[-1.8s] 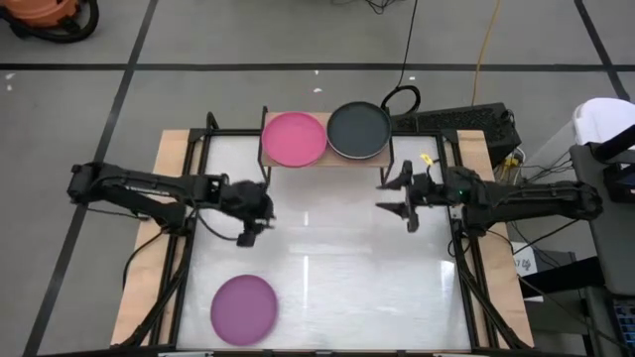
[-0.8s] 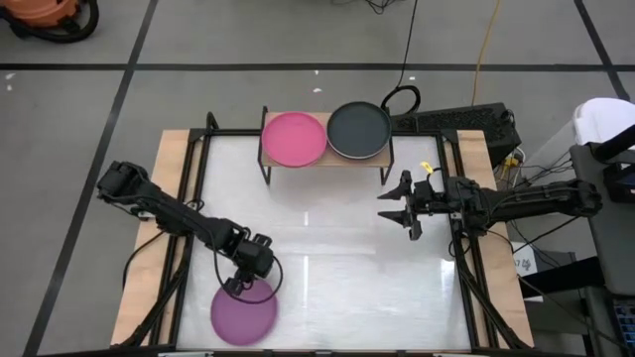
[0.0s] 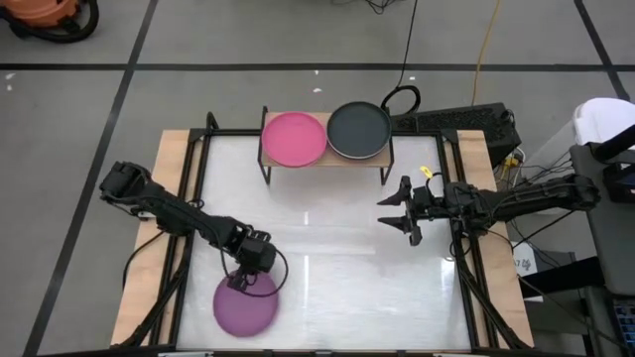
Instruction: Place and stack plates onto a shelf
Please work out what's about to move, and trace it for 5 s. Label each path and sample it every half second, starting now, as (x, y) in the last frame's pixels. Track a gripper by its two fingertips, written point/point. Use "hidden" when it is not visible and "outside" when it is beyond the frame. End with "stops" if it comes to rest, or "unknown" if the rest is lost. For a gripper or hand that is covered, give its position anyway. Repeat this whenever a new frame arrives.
purple plate: (245, 302) (282, 229) (297, 145) (296, 132) (294, 139) stops
robot's left gripper: (261, 271)/(261, 272) (279, 196)/(279, 196) (279, 105)/(279, 106) (276, 110)/(277, 110) (275, 108)/(277, 110) (270, 93)/(274, 99) (249, 100)/(251, 109) (249, 145)/(250, 153) (256, 171)/(256, 178) (250, 175)/(251, 182) (251, 178)/(252, 185)
robot's right gripper: (378, 218)/(376, 204) (377, 217)/(376, 203) (377, 215)/(376, 201) (377, 215)/(376, 201) (377, 215)/(376, 201) (377, 216)/(376, 202) (384, 214)/(383, 200) (402, 210)/(401, 196) (401, 204)/(402, 190) (409, 201)/(410, 188) (403, 197)/(404, 191)

